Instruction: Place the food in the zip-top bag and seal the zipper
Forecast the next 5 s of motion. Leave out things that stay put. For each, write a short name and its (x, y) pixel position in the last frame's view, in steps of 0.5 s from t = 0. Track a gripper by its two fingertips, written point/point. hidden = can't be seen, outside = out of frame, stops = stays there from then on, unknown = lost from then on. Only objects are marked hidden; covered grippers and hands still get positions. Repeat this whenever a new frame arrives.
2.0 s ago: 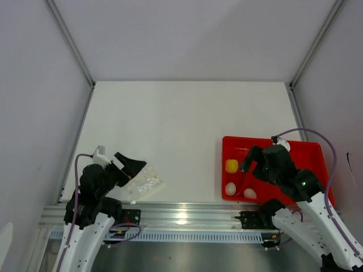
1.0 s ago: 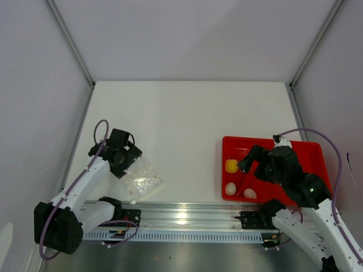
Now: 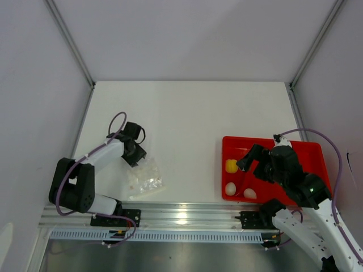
clear zip-top bag: (144, 177) (146, 170) (147, 164) (148, 164) (148, 164) (148, 164) (149, 164) (150, 163) (151, 162) (156, 162) (163, 162)
robot's left gripper: (137, 164)/(143, 158) (142, 161)/(142, 161) (150, 143)/(150, 143) (144, 153)/(153, 137) (135, 166)/(146, 152) (119, 163)/(131, 149) (123, 172)/(135, 159) (125, 166)/(138, 156) (127, 165)/(140, 155) (132, 165)/(143, 155) (142, 168)/(154, 159)

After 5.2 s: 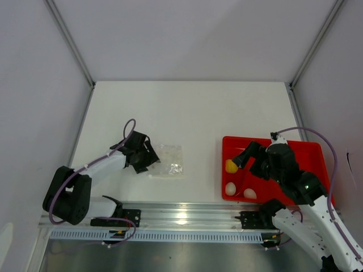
clear zip-top bag: (166, 162) (170, 162) (174, 162) (172, 161) (172, 159) (172, 157) (171, 159) (173, 165) stops
robot's left gripper: (148, 169)/(159, 162) (164, 177)/(177, 173) (164, 162)/(178, 163) (166, 171)/(179, 176) (168, 170)/(179, 174) (175, 170)/(178, 172) (179, 170)/(179, 170) (188, 167)/(188, 167) (180, 164)/(190, 170) (179, 167)/(187, 172) (180, 166)/(186, 170)
robot's right gripper: (233, 159)/(250, 167) (233, 159)/(250, 166) (234, 158)/(250, 167) (235, 159)/(251, 168) (235, 160)/(252, 168) (236, 160)/(252, 168) (236, 160)/(252, 169) (230, 161)/(245, 168) (223, 159)/(237, 167) (229, 162)/(243, 169) (230, 163)/(244, 170)

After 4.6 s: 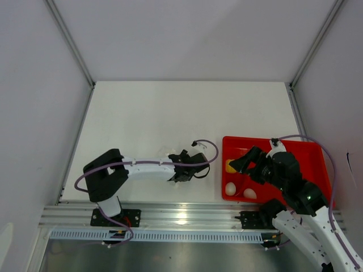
clear zip-top bag: (173, 164) (172, 164) (172, 163) (172, 162) (172, 161) (169, 159) (166, 159) (163, 158) (171, 163) (179, 166) (181, 167)
robot's left gripper: (179, 166)/(187, 171) (180, 167)/(185, 170) (185, 169)/(185, 169) (184, 168)/(184, 168) (179, 165)/(184, 169) (176, 165)/(180, 168) (175, 163)/(178, 165) (177, 161)/(177, 161) (182, 165)/(182, 165) (191, 167)/(191, 167) (195, 168)/(195, 168)
robot's right gripper: (230, 163)/(244, 170) (231, 163)/(244, 171) (231, 164)/(245, 171) (231, 164)/(245, 171) (230, 164)/(244, 171) (230, 164)/(244, 172) (231, 164)/(244, 172) (231, 165)/(245, 173) (228, 165)/(242, 172) (220, 160)/(231, 166) (209, 160)/(217, 165)

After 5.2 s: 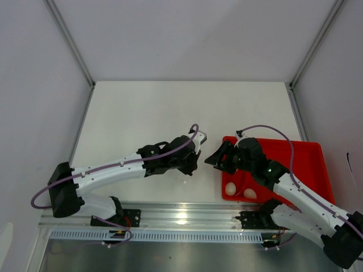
robot's right gripper: (206, 161)/(214, 166) (201, 165)/(209, 168) (203, 165)/(209, 168) (205, 166)/(205, 166) (205, 165)/(205, 165) (207, 166)/(207, 166) (210, 168)/(210, 168) (211, 169)/(211, 169) (211, 170)/(219, 172) (206, 168)/(212, 170) (204, 166)/(210, 169)

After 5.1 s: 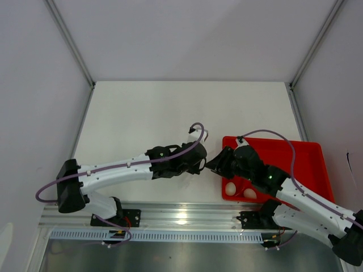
clear zip-top bag: (186, 168) (187, 168) (189, 168) (191, 169) (193, 170) (194, 172) (193, 171) stops
robot's left gripper: (199, 164)/(199, 164) (198, 165)/(198, 165) (200, 167)/(200, 167) (203, 170)/(203, 170) (202, 167)/(205, 169) (202, 168)/(204, 169) (200, 164)/(200, 164) stops
robot's right gripper: (206, 165)/(211, 169) (207, 161)/(213, 166) (208, 165)/(211, 166) (210, 167)/(210, 167) (210, 167)/(210, 167) (209, 168)/(209, 168) (210, 169)/(210, 169) (212, 173)/(212, 173) (213, 174)/(214, 174) (214, 172)/(221, 173) (222, 167)/(233, 171)

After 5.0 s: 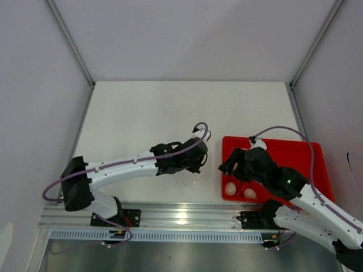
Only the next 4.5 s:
clear zip-top bag: (191, 169) (193, 169) (194, 169) (195, 170) (197, 172) (198, 174) (200, 181) (202, 184) stops
red chili pepper: (246, 177) (246, 177) (246, 177) (244, 180) (244, 176) (244, 169) (236, 158) (221, 159) (215, 168) (214, 171)
pale egg: (230, 189) (230, 189) (230, 189) (230, 181) stops
robot's left gripper: (199, 164)/(199, 164) (200, 165)/(200, 165) (200, 167)/(200, 167) (201, 167)/(201, 167) (202, 170)/(202, 170) (204, 174)/(204, 174) (205, 180)/(205, 180) (206, 182)/(206, 182) (207, 180)/(207, 180) (208, 174)/(208, 174)
robot's right gripper: (220, 167)/(232, 171) (243, 165)/(254, 174) (244, 171)/(255, 178) (244, 173)/(249, 176) (248, 164)/(253, 168) (251, 153)/(256, 156) (238, 138)/(244, 138) (219, 141)/(224, 139) (212, 150)/(217, 148) (211, 154)/(216, 152)

